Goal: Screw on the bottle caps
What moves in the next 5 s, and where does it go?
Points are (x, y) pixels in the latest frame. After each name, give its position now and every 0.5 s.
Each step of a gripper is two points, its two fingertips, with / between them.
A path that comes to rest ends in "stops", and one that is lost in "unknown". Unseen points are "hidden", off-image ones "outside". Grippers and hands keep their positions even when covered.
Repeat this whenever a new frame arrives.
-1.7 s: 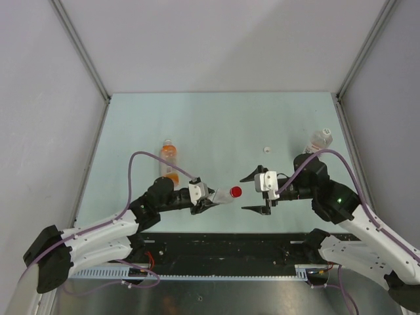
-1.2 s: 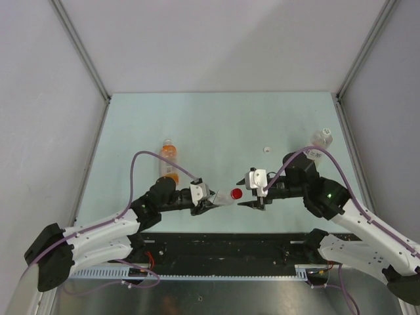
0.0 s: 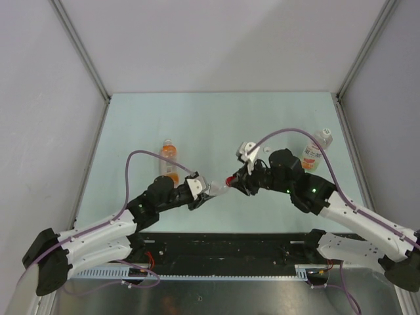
clear bottle with red label: (215, 189) (214, 181) (214, 182) (213, 190) (213, 193) (214, 194) (211, 189) (207, 178) (207, 176) (211, 183) (217, 196)
red bottle cap: (230, 181) hidden hidden (229, 186) (230, 187) (230, 189) (228, 181) (224, 166) (224, 164) (228, 173) (234, 189)
robot's left gripper: (211, 187)/(214, 195) (208, 179)/(212, 186) (211, 180)/(215, 188) (213, 186)/(215, 195) (213, 190)/(216, 198) (213, 191)/(216, 199) (210, 190)/(213, 198) (200, 175)/(205, 182) (204, 170)/(209, 176) (209, 180)/(213, 187) (215, 193)/(217, 201)
robot's right gripper: (229, 183)/(233, 176) (225, 168)/(233, 166) (233, 176)/(245, 154) (235, 204)/(238, 176) (231, 200)/(233, 178) (230, 195)/(231, 182) (226, 190)/(228, 181) (219, 163)/(225, 164) (213, 152)/(225, 156) (233, 180)/(241, 155) (236, 200)/(236, 176)

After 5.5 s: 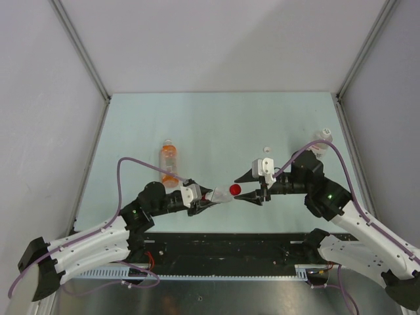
clear bottle with red label: (217, 196) (213, 189) (212, 172) (212, 156) (212, 139) (209, 144) stops
red bottle cap: (235, 190) (230, 180) (227, 160) (223, 141) (219, 121) hidden hidden (203, 130) stops
robot's left gripper: (216, 193)/(218, 201) (212, 187)/(215, 195) (213, 172)/(218, 179) (208, 154)/(215, 157) (207, 144)/(214, 145) (201, 151)/(216, 153) (199, 145)/(219, 148) (176, 155)/(198, 157) (168, 164)/(187, 166) stops
robot's right gripper: (234, 196)/(234, 182) (228, 183)/(231, 176) (234, 154)/(239, 155) (255, 144)/(275, 145) (257, 162)/(278, 159) (259, 163)/(281, 161) (261, 163)/(284, 162) (261, 164)/(285, 164) (263, 153)/(283, 156) (273, 146)/(279, 148) (270, 149)/(273, 150)

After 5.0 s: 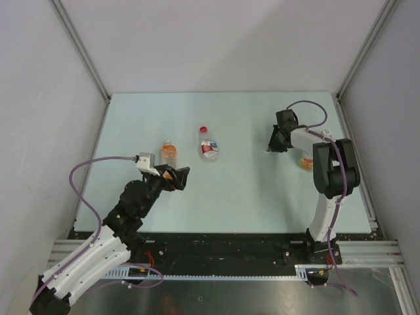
white bottle cap: (266, 150) (253, 142) (232, 150) (216, 163) (216, 162) (213, 168) (213, 167) (209, 164) hidden hidden hidden
robot's left gripper: (169, 165)/(188, 167) (176, 164)/(194, 169) (199, 156)/(209, 171) (212, 163)/(219, 182) (213, 161)/(220, 176) (210, 157)/(218, 171) (214, 163)/(217, 169) (210, 160)/(214, 166) (218, 157)/(222, 159) (247, 181)/(252, 183) (257, 188)/(262, 190)
robot's right gripper: (270, 149)/(272, 149) (256, 143)/(256, 143) (223, 157)/(223, 157) (215, 161)/(215, 161) (215, 160)/(215, 160) (212, 167)/(212, 167) (212, 167)/(212, 167) (222, 162)/(218, 164) (282, 147)/(292, 149) (286, 159)/(306, 166) (296, 161)/(317, 169)

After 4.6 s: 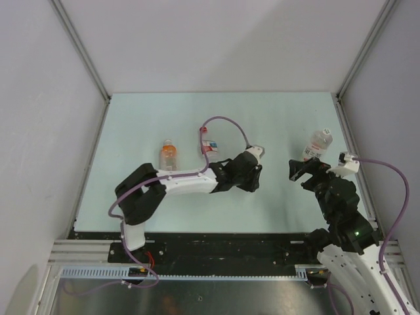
orange drink bottle: (169, 164) (169, 164) (169, 164) (169, 164) (169, 164) (169, 164) (170, 161) (174, 154) (201, 197) (200, 206) (201, 206)
robot's left gripper: (253, 183)/(258, 186) (256, 189)/(262, 192) (247, 182)/(266, 192) (179, 147)/(202, 145) (152, 164)/(173, 158) (160, 168)/(180, 164) (166, 168)/(177, 166) (178, 154)/(189, 157) (207, 190)/(210, 204) (209, 197)/(210, 213) (209, 198)/(211, 213)
robot's right gripper: (291, 160)/(312, 167) (296, 161)/(317, 170) (297, 162)/(318, 170) (295, 162)/(316, 170) (292, 162)/(314, 170) (291, 162)/(314, 170) (290, 162)/(313, 169) (284, 163)/(306, 169) (251, 185)/(271, 182) (247, 192)/(262, 189) (250, 191)/(261, 190)

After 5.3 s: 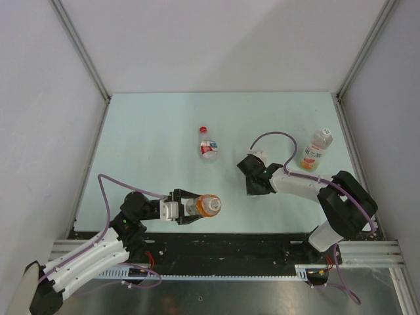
orange drink bottle: (201, 206) (208, 199) (219, 192) (221, 196) (220, 201) (219, 206) (219, 195) (221, 182) (224, 178) (228, 176) (224, 187)
white bottle cap: hidden hidden (248, 185) (244, 187) (242, 191) (239, 195) (237, 181) (238, 170) hidden hidden (241, 177)
robot's left gripper: (210, 198)/(211, 213) (211, 191)/(214, 205) (219, 190)/(222, 203) (221, 196)/(222, 209) (222, 202)/(222, 214) (221, 206)/(220, 219) (220, 195)/(222, 208) (217, 183)/(221, 194) (224, 176)/(228, 188) (230, 173)/(234, 185) (226, 187)/(226, 200)
robot's right gripper: (251, 191)/(258, 191) (248, 178)/(254, 177) (248, 185)/(252, 181) (244, 186)/(247, 181) (240, 191)/(243, 185) (239, 197)/(241, 191) (236, 182)/(240, 178) (236, 166)/(242, 167) (239, 162)/(247, 164) (237, 162)/(257, 160) (245, 194)/(254, 168)

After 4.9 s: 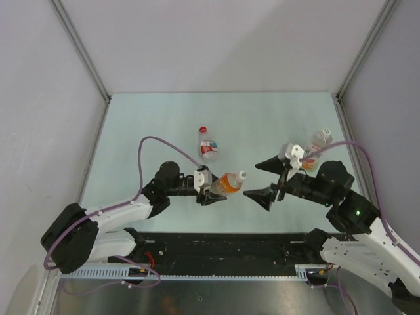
orange drink bottle: (224, 186) (220, 198) (220, 199) (220, 199) (220, 199) (215, 184) (214, 169) (213, 167) (214, 184) (213, 191) (212, 198)
white bottle cap: (241, 175) (237, 191) (237, 192) (237, 193) (238, 193) (231, 174) (231, 157) hidden (230, 173) (230, 182) (230, 191)
robot's left gripper: (226, 184)/(227, 197) (225, 196)/(222, 209) (225, 197)/(222, 210) (224, 198)/(222, 211) (224, 198)/(222, 211) (217, 181)/(219, 195) (208, 169)/(215, 179) (209, 166)/(217, 176) (215, 182)/(217, 195) (216, 196)/(214, 209) (216, 198)/(213, 212)
robot's right gripper: (243, 190)/(254, 166) (243, 203)/(246, 178) (239, 201)/(240, 183) (236, 200)/(236, 186) (235, 197)/(235, 188) (229, 176)/(232, 169) (230, 152)/(235, 153) (219, 154)/(239, 150) (237, 186)/(247, 161) (235, 209)/(234, 183) (231, 204)/(229, 183)

